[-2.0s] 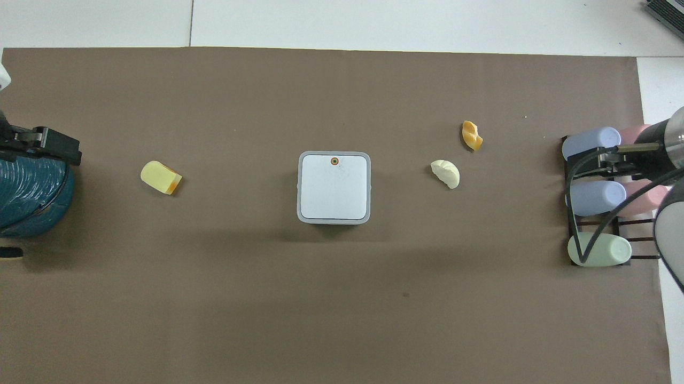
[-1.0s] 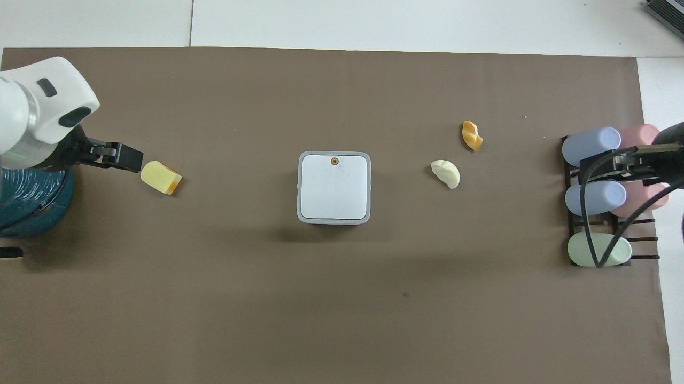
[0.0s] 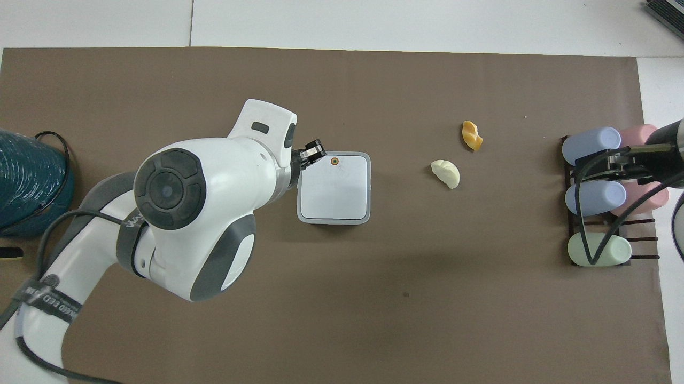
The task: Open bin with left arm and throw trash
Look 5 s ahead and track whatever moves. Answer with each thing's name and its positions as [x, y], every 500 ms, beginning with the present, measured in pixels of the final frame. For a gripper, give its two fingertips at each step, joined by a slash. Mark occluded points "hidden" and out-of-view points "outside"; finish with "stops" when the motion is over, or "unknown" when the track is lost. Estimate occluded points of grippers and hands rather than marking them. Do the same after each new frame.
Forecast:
white bin lid: [335, 187] [335, 187] [335, 187] [335, 187] [335, 192] [335, 210] stops
white food scrap: [446, 173] [446, 173] [446, 173] hidden [444, 171] [441, 168] [433, 164] [340, 187] [341, 190] [348, 190] [350, 188]
robot's left gripper: [308, 156]/[302, 159] [324, 152]/[318, 155] [340, 164]/[335, 166] [343, 162]/[335, 166] [257, 127]/[251, 131] [206, 130]/[194, 134] [185, 153]/[147, 159] [172, 169]/[132, 173] [175, 167]/[137, 169] [178, 170]/[141, 171] [174, 173]/[148, 174]
robot's right gripper: [639, 177]/[579, 176] [592, 163]/[540, 162] [505, 150]/[464, 154] [473, 158]/[438, 166] [451, 164]/[436, 169] [440, 150]/[436, 150] [390, 150]/[386, 149] [345, 174]/[340, 173] [353, 181]/[321, 170] [388, 154]/[351, 141] [473, 128]/[436, 133]

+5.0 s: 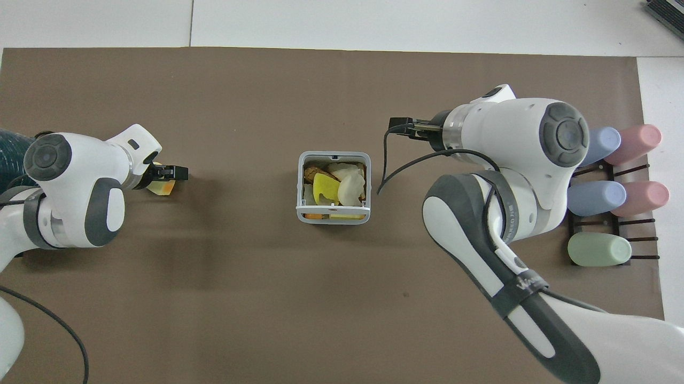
yellow fruit chunk: [159, 179] [155, 175] [147, 167] [136, 164] [121, 165] [144, 170] [186, 164] [208, 157] [219, 151] [271, 153] [313, 168]
orange peel piece: hidden [470, 135] [468, 135] [458, 136] [426, 138] [361, 172] [340, 191] [337, 189] [333, 183] stops
robot's left gripper: [172, 173]/[149, 173] [162, 171]/[156, 171] [151, 161]/[145, 161] [130, 159]/[124, 159] [132, 164]/[125, 163] [173, 165]/[166, 166] [209, 150]/[203, 151] [218, 147]/[211, 148] [221, 141]/[215, 142] [276, 141]/[270, 143] [320, 158]/[314, 160]
robot's right gripper: [476, 127]/[440, 134] [482, 124]/[450, 141] [472, 130]/[460, 137] [459, 127]/[456, 128] [372, 143]/[369, 142] [335, 181]/[320, 176] [350, 180]/[313, 167] [350, 179]/[313, 167] [361, 166]/[320, 156] [476, 126]/[431, 117] [556, 141]/[502, 130]

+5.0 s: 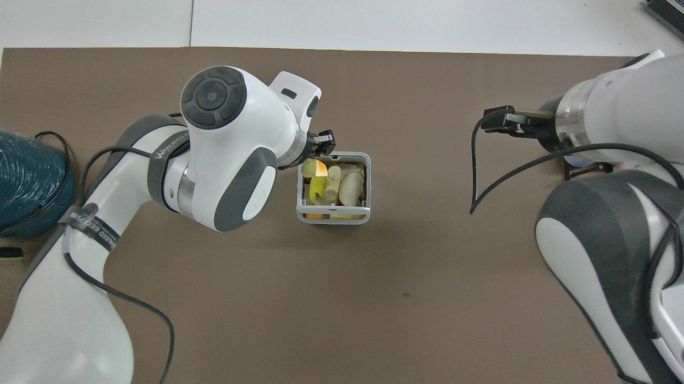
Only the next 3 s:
yellow fruit chunk: [313, 167] [318, 171] [322, 178] [317, 175] stops
robot's left gripper: [318, 157]/[312, 159] [331, 165]/[322, 168] [342, 161]/[303, 174] [294, 148]/[251, 165] [180, 136]/[131, 144] [107, 144]/[49, 150] [97, 146]/[37, 150]
robot's right gripper: [552, 139]/[498, 129] [640, 157]/[577, 149] [683, 170]/[623, 160] [678, 170]/[618, 161] [672, 170]/[611, 162] stops

